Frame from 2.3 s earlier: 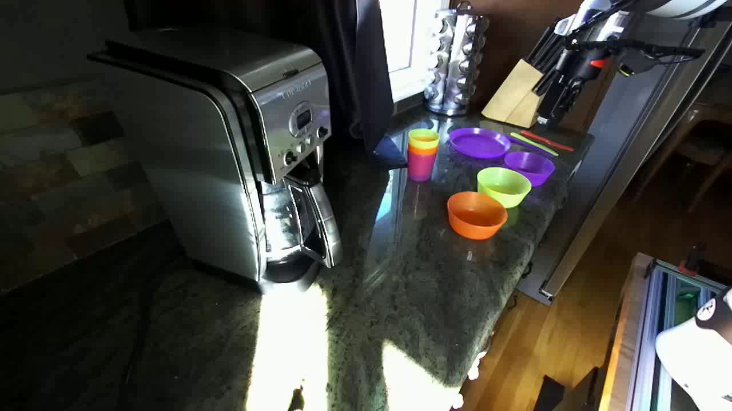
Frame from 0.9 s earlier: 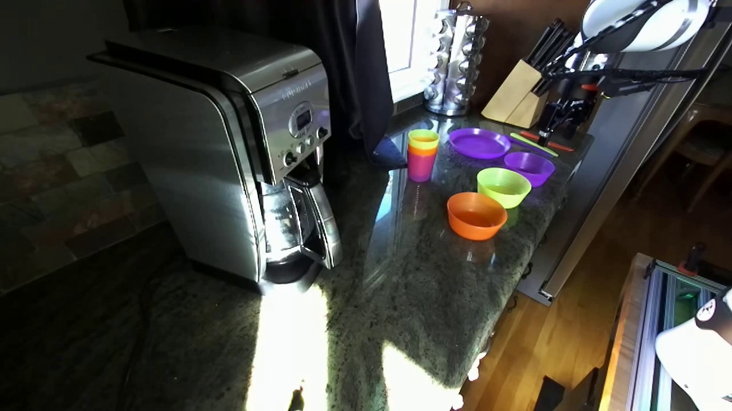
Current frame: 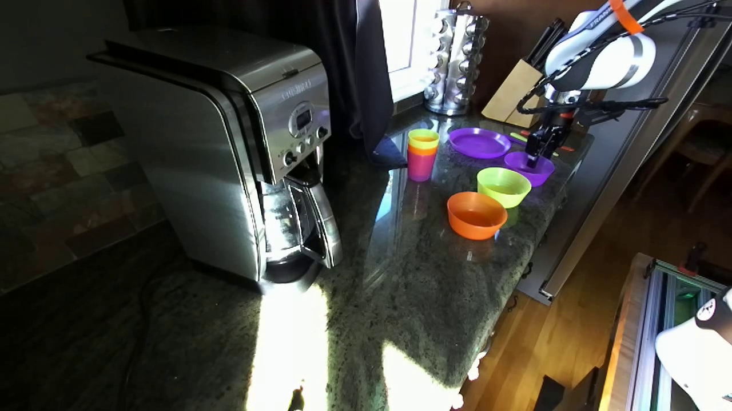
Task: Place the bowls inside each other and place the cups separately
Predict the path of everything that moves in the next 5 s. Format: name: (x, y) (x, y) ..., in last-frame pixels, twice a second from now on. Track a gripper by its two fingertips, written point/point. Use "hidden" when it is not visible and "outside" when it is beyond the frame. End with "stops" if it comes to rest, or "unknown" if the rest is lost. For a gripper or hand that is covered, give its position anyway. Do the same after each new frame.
purple bowl: (530, 169) (528, 164) (527, 151) (530, 141) (510, 152) (505, 168) (508, 169) (509, 174) (509, 179) stops
gripper: (544, 161)/(531, 167) (537, 156)/(536, 156) (538, 142)/(537, 142) (535, 133)/(535, 133) (514, 144)/(514, 144) (508, 159)/(508, 159) (512, 159)/(512, 159) (516, 162)/(515, 163) (518, 165)/(517, 167) (524, 163)/(522, 169) (523, 174)/(521, 178)

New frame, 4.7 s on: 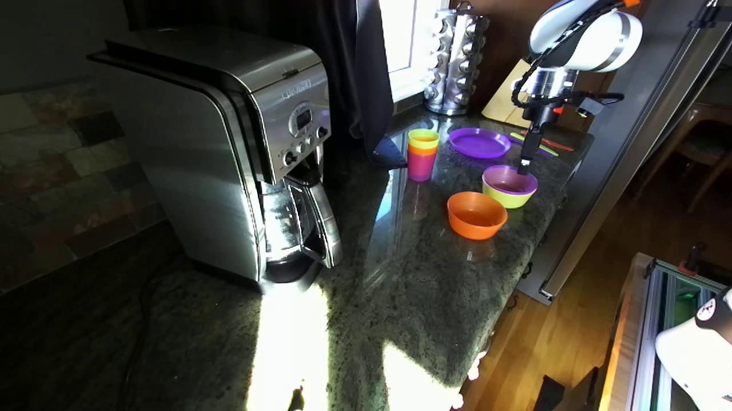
purple bowl: (509, 184) (510, 184) (516, 183) (520, 172) (514, 172) (499, 183) (488, 191) (481, 198) (479, 202) (467, 198) (460, 198)
green bowl: (508, 188) (509, 187) (515, 186) (519, 176) (512, 176) (498, 188) (487, 196) (480, 202) (479, 205) (467, 202) (459, 201)
orange bowl: (477, 215) (477, 215) (477, 215) (477, 215) (477, 215) (477, 215) (477, 215) (478, 214) (479, 211) (467, 206) (459, 204)
gripper: (525, 168)/(523, 174) (521, 177)/(520, 178) (521, 174)/(521, 175) (526, 163)/(526, 164) (517, 161)/(517, 161) (504, 175)/(503, 176) (492, 183)/(491, 183) (492, 187)/(491, 187) (490, 190)/(489, 191) (476, 186)/(475, 186) (470, 173)/(462, 179)

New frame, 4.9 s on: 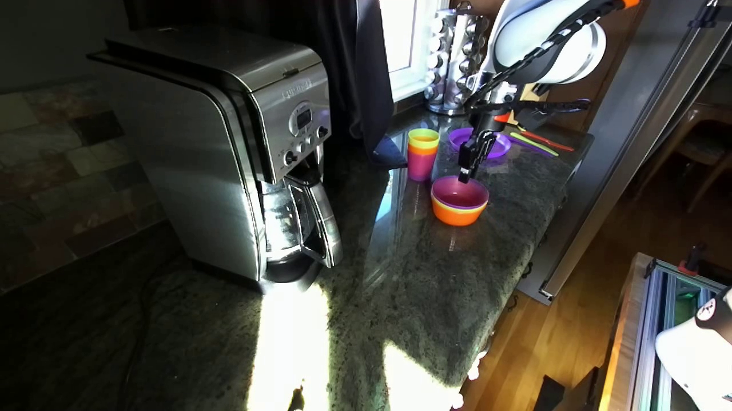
green cup: (422, 150) (422, 150) (422, 150) (422, 150) (422, 150) (422, 150) (423, 148) (423, 148) (423, 141) (423, 133) (423, 124)
gripper: (469, 178)/(463, 182) (481, 142)/(464, 147) (479, 110)/(454, 110) (470, 117)/(442, 118) (460, 127)/(440, 128) (452, 130)/(437, 132) (444, 134)/(438, 135) (438, 135)/(437, 136) (437, 130)/(436, 130) (439, 121)/(438, 121) (439, 112)/(438, 112)

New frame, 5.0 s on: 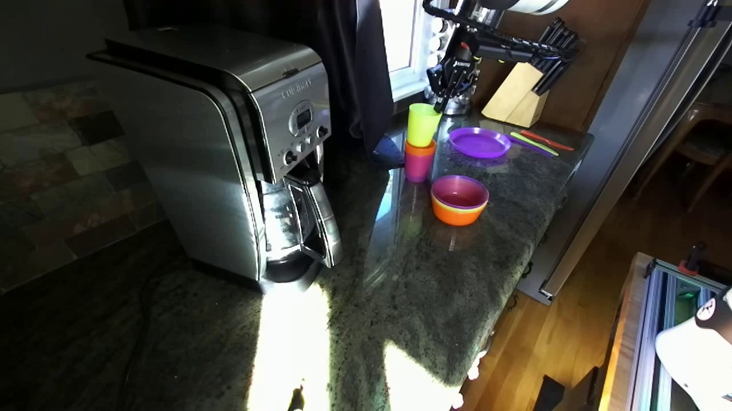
green cup: (423, 124) (441, 99) (469, 112) (470, 129) (472, 146) (472, 153) stops
gripper: (439, 112)/(438, 112) (459, 85)/(458, 85) (486, 99)/(485, 99) (488, 118)/(487, 118) (485, 136)/(484, 136) (488, 140)/(480, 141) (495, 121)/(474, 124) (478, 117)/(454, 118) (461, 131)/(437, 134) (452, 137)/(433, 139) (441, 141)/(436, 141)

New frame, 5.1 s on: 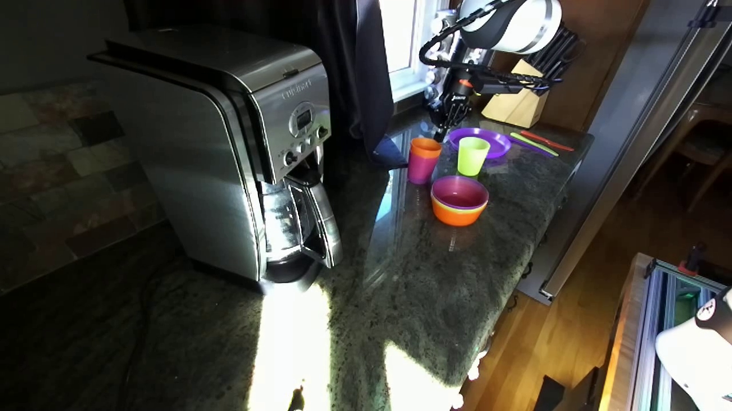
gripper: (439, 141)/(438, 141) (440, 140)/(431, 141) (444, 139)/(422, 142) (436, 145)/(426, 147) (432, 146)/(431, 146) (432, 134)/(431, 134) (440, 136)/(439, 136) (441, 132)/(440, 132) (443, 137)/(442, 137) stops

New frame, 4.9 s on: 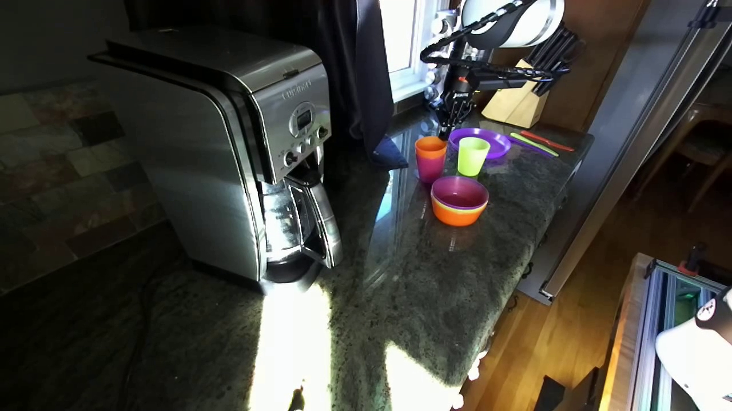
orange cup: (430, 156) (428, 151) (431, 134) (434, 115) (440, 101) (446, 104) (440, 116) (436, 126) (433, 136) (432, 143) (434, 148)
gripper: (444, 139)/(443, 139) (442, 135)/(441, 135) (441, 124)/(440, 124) (445, 105)/(444, 105) (459, 81)/(458, 81) (466, 89)/(465, 89) (457, 101)/(456, 101) (452, 112)/(451, 112) (447, 122)/(447, 122) (447, 130)/(446, 130) (451, 133)/(442, 132)

